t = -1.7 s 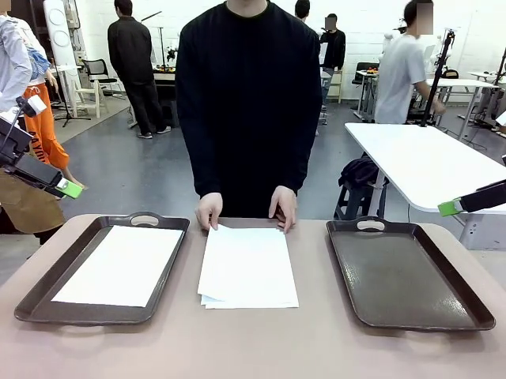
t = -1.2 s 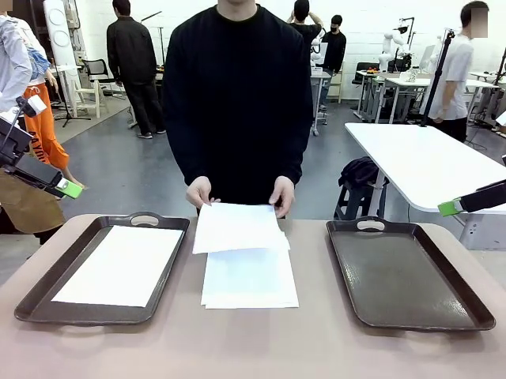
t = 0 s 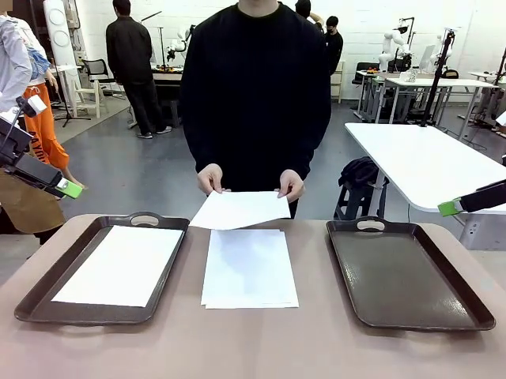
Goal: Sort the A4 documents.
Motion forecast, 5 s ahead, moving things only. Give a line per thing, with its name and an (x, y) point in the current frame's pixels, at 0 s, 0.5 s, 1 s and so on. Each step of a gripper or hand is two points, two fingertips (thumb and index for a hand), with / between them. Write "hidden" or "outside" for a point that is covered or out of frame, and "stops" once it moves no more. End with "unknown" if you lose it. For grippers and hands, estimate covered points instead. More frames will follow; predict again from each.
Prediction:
white A4 sheet: (240, 210) (244, 205) (246, 204) (249, 207) (252, 206) (257, 202) (259, 200) (258, 196) (256, 195) (253, 196) (252, 195)
hand on the left: (220, 192)/(211, 195) (221, 189)/(213, 193) (188, 193)/(174, 201) (152, 199)/(130, 213) (147, 202)/(124, 217) (154, 203)/(132, 217) stops
hand on the right: (280, 197)/(286, 200) (282, 195)/(289, 198) (282, 196)/(291, 198) (282, 197)/(291, 198) (285, 196)/(294, 197) (290, 193)/(299, 194) (292, 191)/(302, 192) (291, 189)/(301, 190) (290, 189)/(300, 190) stops
robot's left gripper: (78, 194)/(67, 193) (78, 194)/(67, 193) (78, 194)/(67, 193) (78, 194)/(67, 193) (78, 194)/(67, 193) (78, 194)/(67, 193) (80, 195)/(69, 195) (121, 189)/(113, 201) (158, 190)/(149, 215) (184, 175)/(177, 204) (206, 174)/(198, 204)

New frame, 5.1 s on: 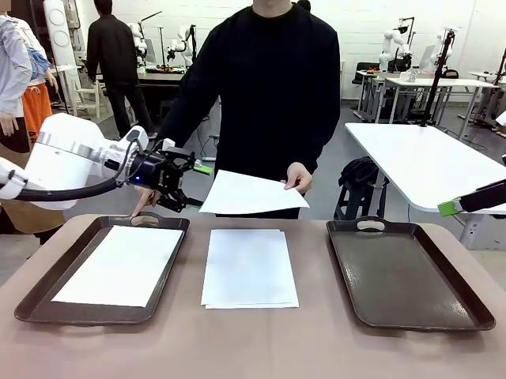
white A4 sheet: (251, 195) (251, 195) (250, 195) (249, 196) (249, 196) (247, 204) (238, 217) (232, 221) (231, 221) (230, 219) (209, 223)
hand on the right: (285, 188)/(296, 190) (285, 188)/(296, 190) (285, 189)/(296, 190) (285, 189)/(296, 190) (284, 188)/(295, 191) (287, 189)/(294, 193) (289, 196)/(290, 202) (282, 201)/(282, 208) (278, 45)/(284, 41) outside outside
robot's left gripper: (211, 174)/(203, 205) (230, 171)/(223, 203) (234, 173)/(230, 200) (233, 181)/(231, 191) (226, 188)/(225, 189) (225, 188)/(225, 188) (225, 188)/(225, 188) (225, 188)/(225, 189) (225, 188)/(225, 189) (223, 188)/(223, 188) (190, 191)/(190, 191)

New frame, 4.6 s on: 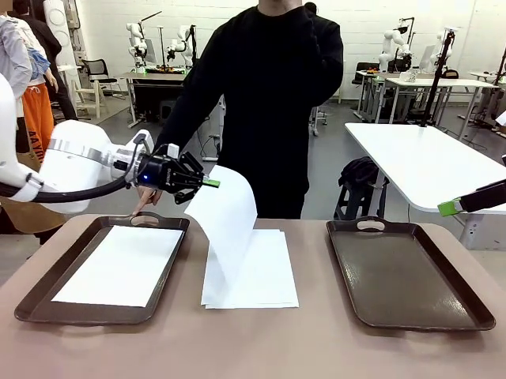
white A4 sheet: (229, 218) (204, 225) (178, 232) (159, 239) (144, 247) (136, 251) (129, 255) (127, 258) (127, 261) (121, 263) (122, 265)
hand on the left: (154, 204)/(132, 216) (155, 203)/(132, 215) (155, 202)/(132, 215) (155, 202)/(132, 215) (155, 201)/(132, 215) (155, 202)/(132, 214) (154, 203)/(132, 214) (154, 204)/(132, 213) (155, 201)/(137, 209) (171, 199)/(161, 202) (207, 208)/(201, 209)
hand on the right: outside outside outside outside (267, 199)/(273, 208) (280, 206)/(285, 212) (292, 212)/(297, 216) (299, 216)/(304, 219) stops
robot's left gripper: (220, 187)/(220, 187) (182, 193)/(182, 193) (168, 202)/(168, 202) (147, 208)/(147, 208) (130, 218)/(130, 218) (120, 226)/(120, 226) (111, 232)/(111, 232) (110, 236)/(110, 236) (117, 234)/(105, 243) (110, 222)/(85, 237) (109, 218)/(83, 235)

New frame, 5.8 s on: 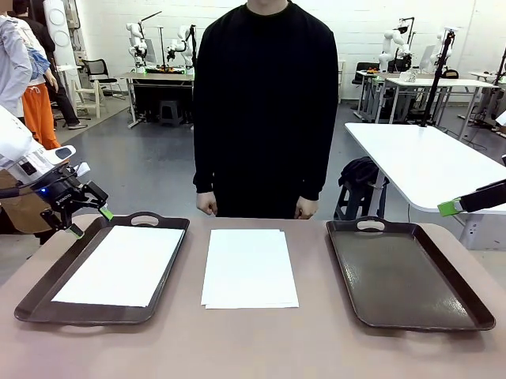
hand on the left: (215, 212)/(210, 214) (215, 212)/(210, 214) (215, 212)/(210, 214) (215, 212)/(210, 214) (215, 212)/(210, 214) (215, 213)/(210, 215) (215, 213)/(209, 215) (216, 212)/(209, 214) (219, 217)/(207, 225) (219, 228)/(204, 236) (221, 235)/(203, 241)
hand on the right: (296, 216)/(300, 219) (296, 216)/(301, 219) (296, 216)/(301, 219) (296, 216)/(301, 219) (297, 216)/(301, 219) (297, 217)/(302, 219) (295, 217)/(300, 219) (289, 215)/(294, 219) (280, 213)/(287, 223) (272, 216)/(281, 231) (266, 219)/(273, 236)
robot's left gripper: (109, 219)/(82, 235) (109, 219)/(82, 235) (108, 216)/(81, 231) (88, 189)/(61, 200) (92, 174)/(76, 175) (93, 189)/(79, 186) (86, 192)/(72, 187) stops

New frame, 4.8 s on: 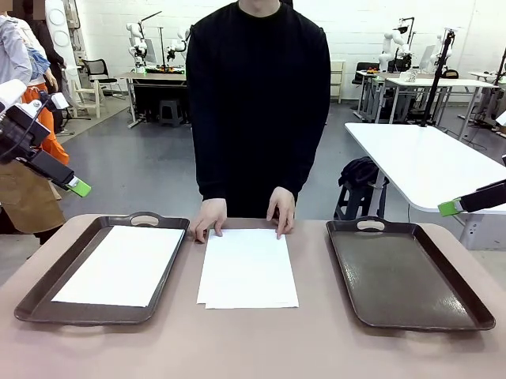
white A4 sheet: (243, 265) (244, 258) (243, 260) (238, 246) (235, 231) (238, 211) (240, 198) (240, 196) (243, 196) (245, 197) (248, 198)
hand on the left: (219, 235)/(202, 241) (225, 235)/(205, 241) (224, 231)/(202, 242) (217, 219)/(202, 227) (212, 207)/(201, 212) (210, 197)/(199, 202) (211, 188)/(200, 192) (214, 184)/(204, 188) (216, 185)/(206, 189) (207, 188)/(196, 193) (182, 195)/(166, 203)
hand on the right: (269, 220)/(278, 238) (262, 218)/(266, 235) (252, 220)/(260, 231) (265, 208)/(268, 220) (273, 197)/(275, 210) (269, 194)/(276, 201) (268, 190)/(278, 193) (272, 186)/(281, 189) (273, 184)/(283, 186) (276, 184)/(285, 186) (278, 186)/(289, 187)

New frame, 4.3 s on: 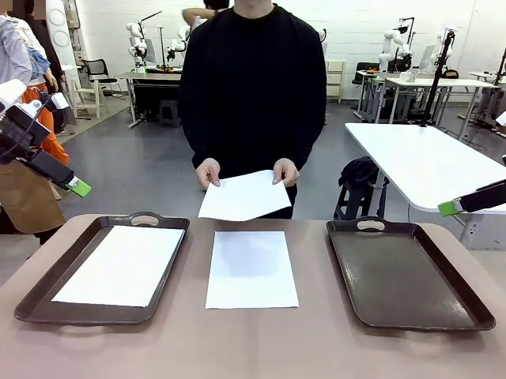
white A4 sheet: (244, 197) (247, 197) (249, 198) (251, 199) (254, 191) (261, 187) (258, 184) (255, 183) (253, 181) (251, 179) (248, 178)
hand on the left: (217, 186)/(208, 189) (192, 192)/(178, 199) (166, 199)/(147, 208) (141, 205)/(117, 218) (143, 204)/(121, 215) (143, 205)/(121, 216) (142, 205)/(122, 216) (146, 206)/(123, 216) (150, 207)/(124, 217) stops
hand on the right: (274, 183)/(284, 185) (277, 185)/(287, 187) (280, 187)/(291, 188) (283, 189)/(294, 190) (287, 186)/(299, 187) (292, 181)/(303, 183) (289, 180)/(301, 181) (288, 179)/(300, 180) (287, 179)/(298, 180) (285, 178)/(296, 179) (282, 176)/(294, 178)
robot's left gripper: (86, 192)/(72, 187) (86, 192)/(72, 187) (86, 192)/(72, 187) (86, 192)/(72, 187) (86, 192)/(72, 187) (86, 192)/(72, 187) (86, 192)/(72, 187) (86, 192)/(72, 187) (139, 186)/(120, 193) (182, 177)/(161, 192) (213, 167)/(197, 191)

